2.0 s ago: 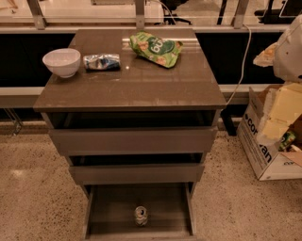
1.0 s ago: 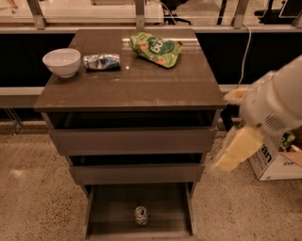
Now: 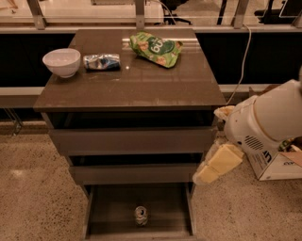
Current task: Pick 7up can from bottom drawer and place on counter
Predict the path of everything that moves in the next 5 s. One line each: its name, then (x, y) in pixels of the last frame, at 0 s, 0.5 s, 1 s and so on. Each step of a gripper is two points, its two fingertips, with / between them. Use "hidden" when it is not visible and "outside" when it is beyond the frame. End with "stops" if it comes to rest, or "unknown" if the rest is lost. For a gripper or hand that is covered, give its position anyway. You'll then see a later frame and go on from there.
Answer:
robot gripper: (195, 181)/(215, 112) (177, 208)/(197, 147) (162, 214)/(182, 155) (158, 215)/(178, 156) (142, 217)/(162, 159) (137, 218)/(155, 160) (133, 219)/(147, 161) (137, 229)/(152, 177) (137, 235)/(152, 186) (135, 239)/(151, 193) (133, 239)/(149, 198)

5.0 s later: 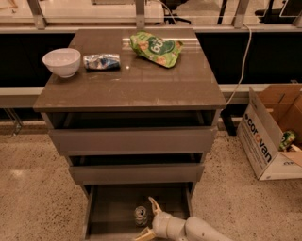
silver and green 7up can: (141, 216) (141, 216) (141, 216) (141, 216) (141, 215) (140, 214) (138, 211) (144, 191) (152, 166) (156, 150) (157, 145)
robot gripper: (133, 239)/(149, 198) (133, 236)/(149, 197) (132, 232)/(149, 196) (132, 229)/(147, 196) (133, 219)/(142, 200) (132, 217)/(138, 201) (131, 214)/(136, 198) (137, 196)/(142, 177) (144, 171)/(148, 150) (148, 156)/(151, 134) (150, 151)/(151, 129)

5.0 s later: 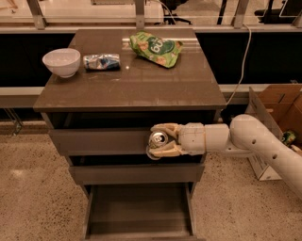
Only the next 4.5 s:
silver and green 7up can: (157, 145) (162, 129) (165, 114) (172, 93) (188, 70) (194, 64) (195, 66) (193, 66) (181, 68) (169, 69)
robot gripper: (150, 151)/(151, 129) (155, 135)/(154, 111) (158, 119)/(155, 95) (166, 95)/(162, 73) (181, 67)/(180, 49) (186, 60)/(191, 43) (187, 61)/(193, 45) (185, 61)/(192, 45) (186, 66)/(196, 42) (187, 72)/(200, 39)

